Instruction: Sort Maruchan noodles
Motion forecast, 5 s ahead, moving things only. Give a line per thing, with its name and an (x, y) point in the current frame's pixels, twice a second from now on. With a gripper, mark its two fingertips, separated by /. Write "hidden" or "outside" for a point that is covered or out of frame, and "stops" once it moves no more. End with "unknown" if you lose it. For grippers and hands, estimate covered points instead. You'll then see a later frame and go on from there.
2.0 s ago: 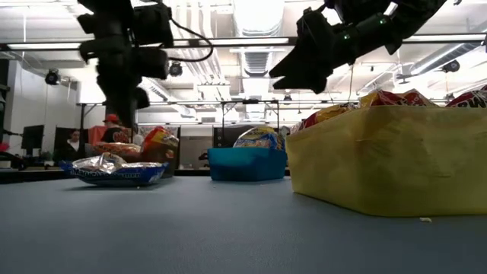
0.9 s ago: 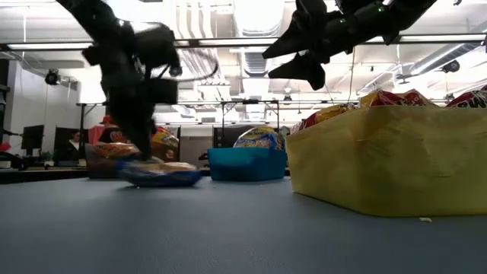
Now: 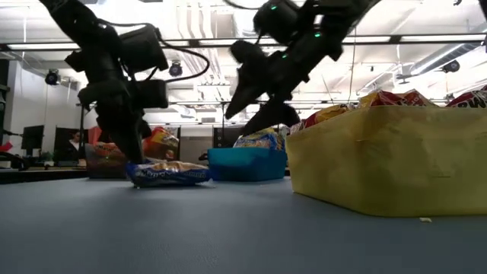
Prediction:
blue Maruchan ramen packet: (167, 174) (159, 165) (151, 155) (155, 156) (162, 158) (167, 159) (179, 151) (211, 134) (242, 116) (253, 115) (251, 126)
robot's left gripper: (140, 163)/(140, 163) (117, 185)/(117, 185) (119, 188)/(119, 188) (124, 186)/(124, 186) (133, 183)/(133, 183) (136, 182)/(136, 182) (137, 182)/(137, 182) (143, 153)/(143, 153) (167, 96)/(167, 96) (177, 89)/(177, 89) (179, 93)/(179, 93)
robot's right gripper: (230, 116)/(243, 131) (204, 128)/(220, 142) (191, 109)/(207, 125) (189, 103)/(199, 115) (185, 100)/(206, 121) (173, 140)/(195, 157) (171, 143)/(184, 154) (195, 118)/(203, 125) (254, 91)/(258, 95) (255, 114)/(257, 118) (246, 113)/(252, 118)

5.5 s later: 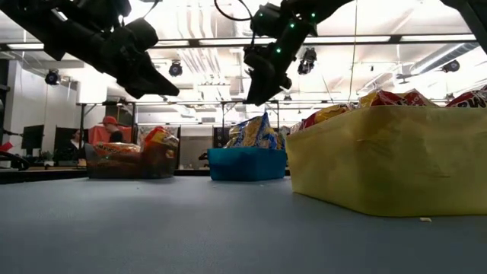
robot's left gripper: (178, 93)/(178, 93) (162, 85)/(162, 85) (159, 66)/(159, 66) (151, 72)/(151, 72) (139, 46)/(139, 46) (126, 52)/(126, 52) (123, 59)/(123, 59) (122, 58)/(122, 58) (122, 59)/(122, 59) (122, 67)/(122, 67) (122, 67)/(122, 67)
robot's right gripper: (250, 103)/(257, 105) (255, 94)/(257, 101) (287, 72)/(291, 88) (307, 59)/(303, 72) (333, 50)/(326, 63) (350, 50)/(342, 63) (366, 50)/(355, 62) (382, 54)/(367, 64) (377, 60)/(365, 70) (376, 64)/(365, 75) (377, 81)/(366, 91)

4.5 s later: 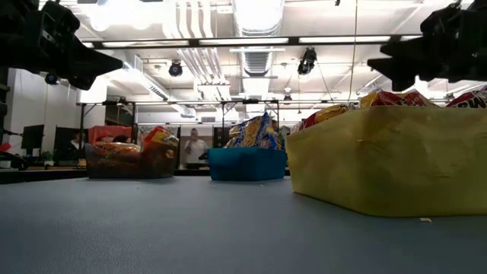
robot's right gripper: (376, 64)/(365, 75) (377, 81)/(366, 91) stops

